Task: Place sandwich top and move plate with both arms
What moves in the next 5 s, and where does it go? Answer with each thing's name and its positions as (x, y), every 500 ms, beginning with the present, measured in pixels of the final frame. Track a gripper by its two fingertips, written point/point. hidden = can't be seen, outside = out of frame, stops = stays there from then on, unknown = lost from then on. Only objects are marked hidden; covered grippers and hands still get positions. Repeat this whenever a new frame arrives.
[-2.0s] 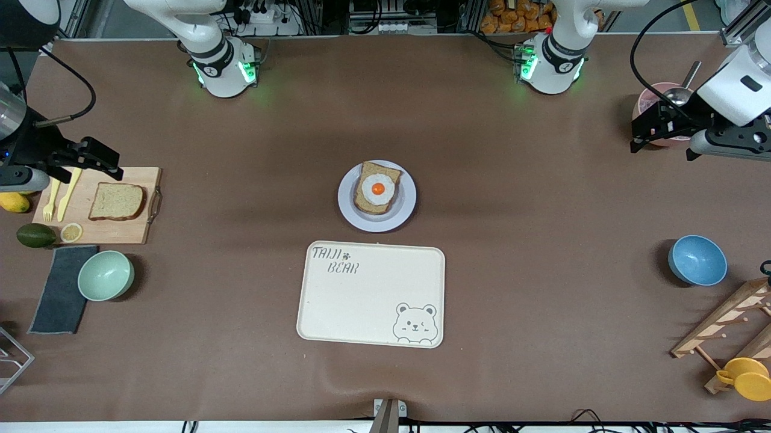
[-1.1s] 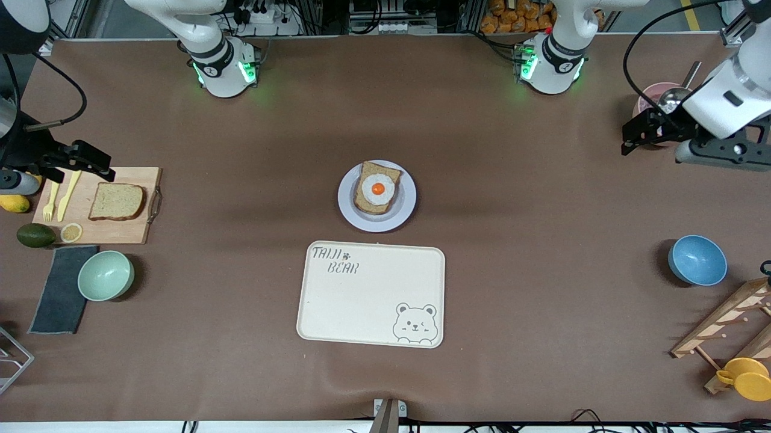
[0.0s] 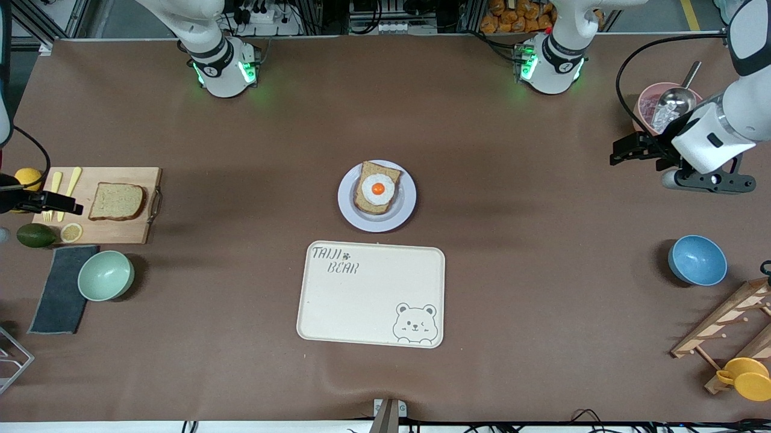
plain bread slice: (117, 201) (117, 201) (117, 201) (117, 201) (117, 201) (121, 203) (130, 206) (146, 209) (205, 205) (280, 202) (335, 198)
robot's left gripper: (612, 162)/(654, 166) (591, 169)/(628, 173) (573, 184)/(607, 187) (560, 191)/(593, 194) (556, 192)/(589, 195) (557, 192)/(589, 195) (556, 192)/(588, 195) (558, 193)/(590, 199) (547, 196)/(574, 206) (536, 200)/(557, 212) (515, 198)/(531, 210)
robot's right gripper: (43, 209)/(80, 211) (36, 213)/(68, 213) (55, 212)/(78, 211) (76, 211)/(93, 211) (89, 207)/(99, 207) (96, 207)/(99, 207) (100, 210)/(102, 210) (120, 216)/(121, 216) (174, 214)/(176, 214) (262, 209)/(263, 209) (312, 206)/(314, 206)

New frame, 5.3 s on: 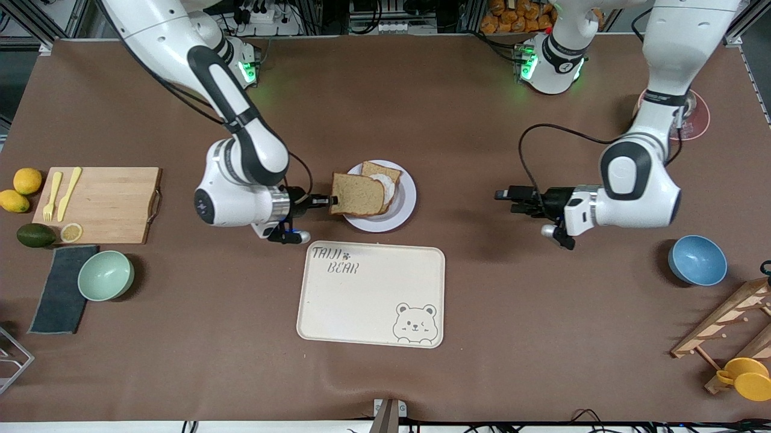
plain bread slice: (358, 195) (372, 185) (372, 186) (372, 186) (372, 186) (372, 186) (372, 186) (369, 195) (366, 204) (366, 212) (364, 219)
round white plate: (377, 196) (377, 196) (377, 196) (377, 196) (377, 196) (377, 196) (377, 196) (375, 198) (372, 201) (372, 205) (369, 210)
toast with fried egg: (377, 189) (377, 189) (377, 189) (377, 189) (377, 189) (377, 189) (377, 189) (375, 191) (372, 194) (371, 197) (367, 202)
robot's left gripper: (497, 196)/(512, 208) (460, 188)/(474, 200) (436, 189)/(450, 199) (418, 193)/(432, 200) (408, 194)/(421, 201) (405, 192)/(418, 200) (399, 191)/(408, 196) (400, 195)/(400, 196) (398, 196)/(399, 197) (400, 201)/(400, 201) (398, 204)/(398, 204)
robot's right gripper: (333, 199)/(335, 199) (351, 188)/(353, 188) (339, 192)/(356, 193) (309, 206)/(332, 210) (228, 221)/(255, 226) (173, 233)/(201, 234) (114, 226)/(150, 224) (82, 170)/(129, 169) (61, 163)/(109, 165) stops

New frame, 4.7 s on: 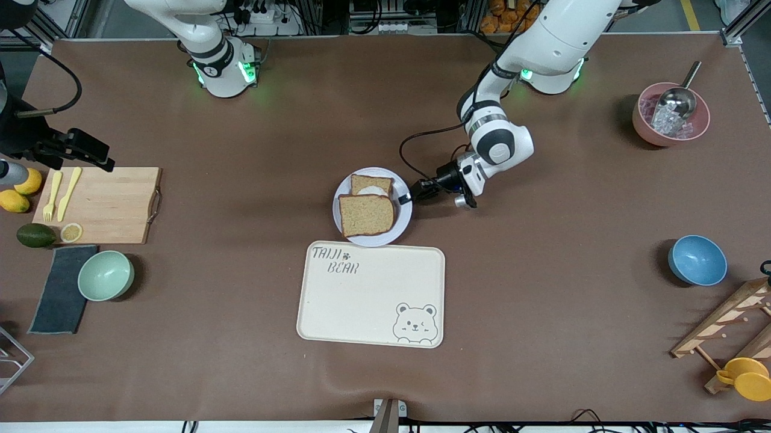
plain bread slice: (366, 215) (361, 228) (356, 264) (354, 293) (353, 297) stops
round white plate: (372, 207) (366, 218) (360, 253) (358, 284) (357, 288) stops
toast with fried egg: (371, 200) (365, 211) (358, 245) (355, 274) (355, 279) stops
robot's left gripper: (400, 202)/(400, 202) (397, 205)/(397, 205) (392, 237)/(392, 237) (388, 274)/(388, 274) (385, 275)/(385, 276) (383, 278)/(384, 278) (383, 278)/(390, 282) (397, 283)/(409, 285) (423, 287)/(440, 284) (466, 288)/(488, 284) (508, 289)/(532, 286)

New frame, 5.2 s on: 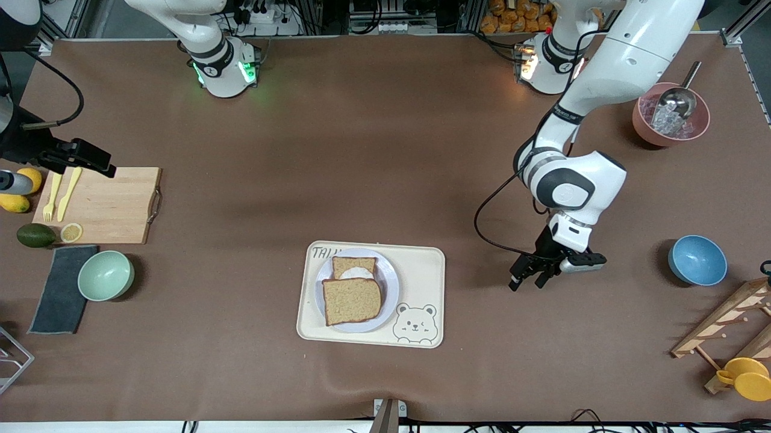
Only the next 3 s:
robot's left gripper: (514, 289)/(538, 286) (528, 285)/(551, 283) (547, 274)/(572, 275) (594, 243)/(629, 246) (631, 202)/(673, 203) (654, 174)/(702, 173) (648, 166)/(699, 170)

